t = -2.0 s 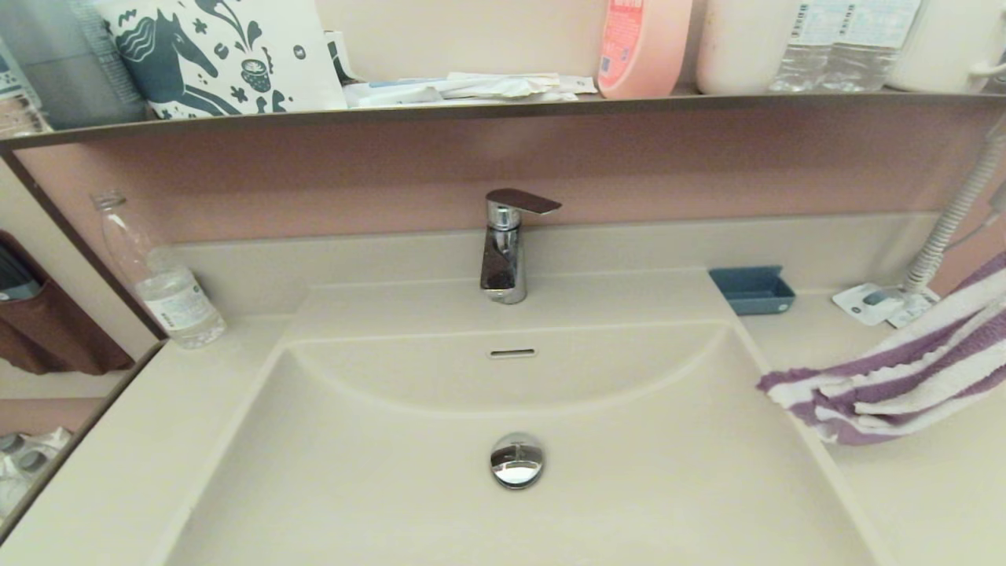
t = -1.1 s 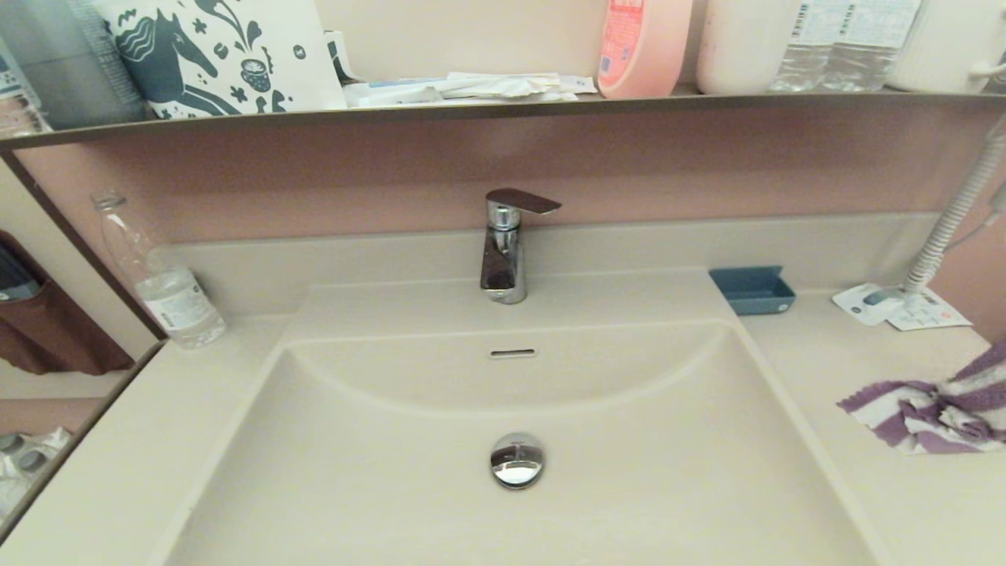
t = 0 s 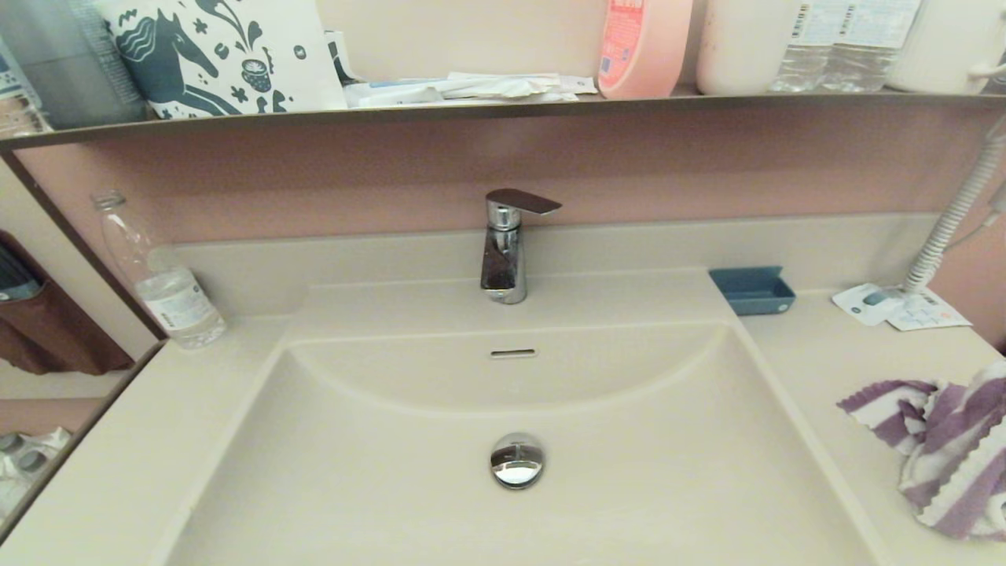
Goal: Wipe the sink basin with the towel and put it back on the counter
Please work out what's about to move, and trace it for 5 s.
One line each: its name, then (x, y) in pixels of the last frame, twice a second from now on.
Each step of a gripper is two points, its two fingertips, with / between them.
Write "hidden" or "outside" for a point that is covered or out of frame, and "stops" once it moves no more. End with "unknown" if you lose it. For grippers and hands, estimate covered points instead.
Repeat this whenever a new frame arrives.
purple and white striped towel: (953, 443) (950, 451) (949, 452) (942, 449) (901, 430) (858, 395) (847, 374) (865, 386) (889, 411) (893, 440) (863, 416)
robot's right gripper: outside outside outside (998, 451)/(1001, 450) (915, 432)/(917, 431) (866, 378)/(869, 378) (880, 347)/(883, 347) (951, 384)/(954, 384) (1003, 472)/(1004, 472) (975, 544)/(978, 543) (913, 508)/(916, 507)

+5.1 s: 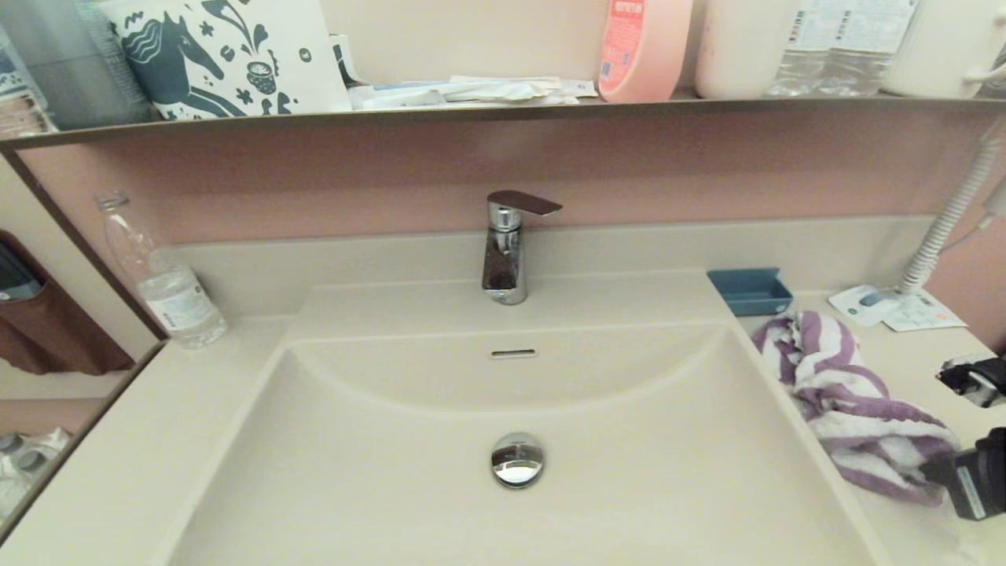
purple and white striped towel: (855, 409) (853, 400) (854, 393) (868, 396) (882, 399) (885, 396) (887, 391) (872, 383) (857, 398) (880, 432) (904, 428)
robot's right gripper: (905, 485)/(907, 484) (897, 415)/(899, 415) (927, 421)/(930, 421) outside outside outside (991, 392)/(994, 392) (867, 342)/(870, 343) (831, 415)/(833, 415) (894, 451)/(897, 451) outside

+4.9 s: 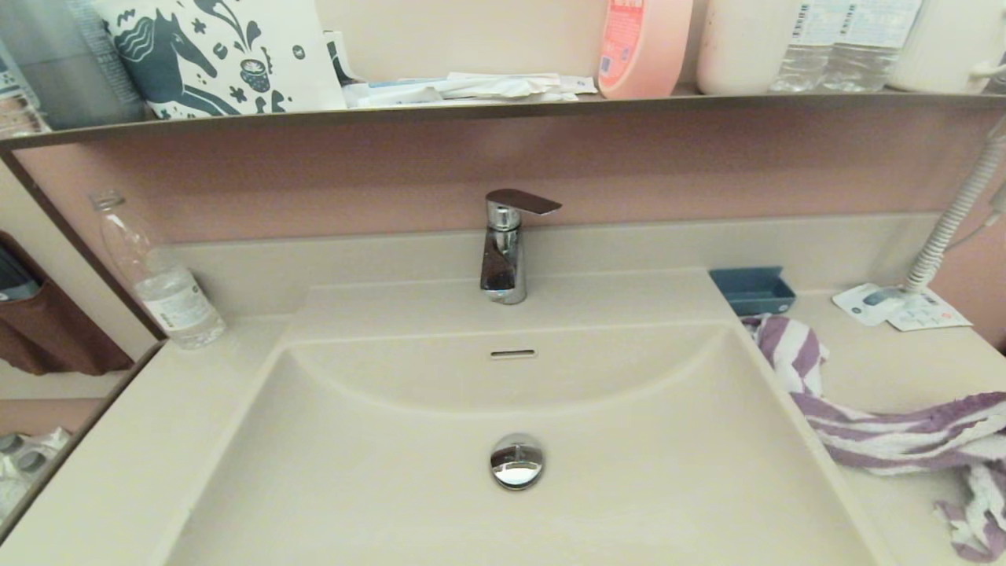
purple and white striped towel: (904, 431) (901, 407) (894, 386) (891, 385) (893, 382) (896, 368) (904, 362) (923, 375) (941, 398) (958, 425) (969, 451)

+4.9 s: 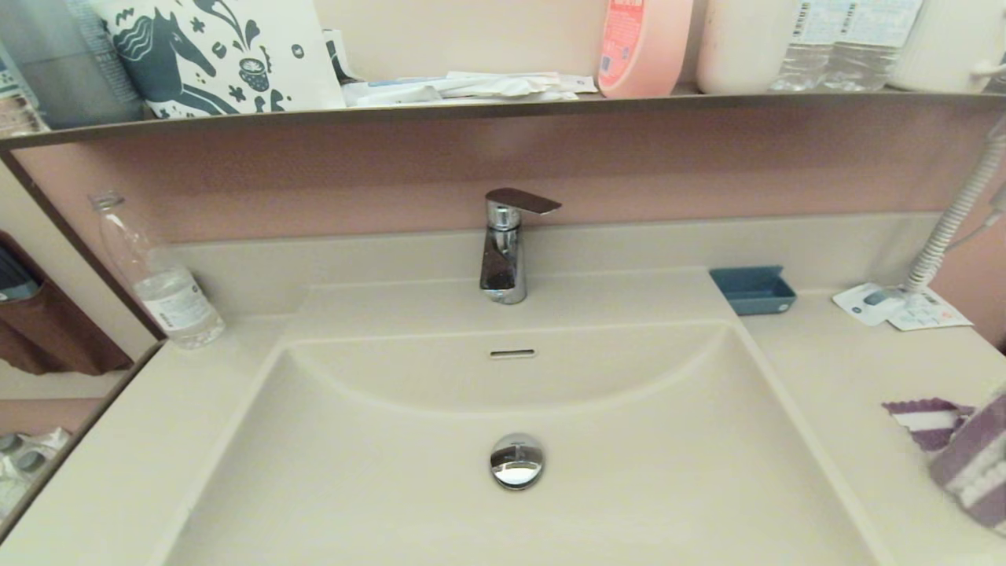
purple and white striped towel: (970, 450) (965, 460) (962, 455) (945, 440) (927, 436) (903, 428) (906, 429) (919, 436) (944, 446) (959, 450) (961, 451)
robot's right gripper: outside outside (1002, 394)/outside (908, 372)/(911, 372) (831, 375)/(833, 375) (765, 350)/(767, 351) (769, 351)/(771, 351) (819, 376)/(822, 376) (948, 382)/(952, 382) outside outside

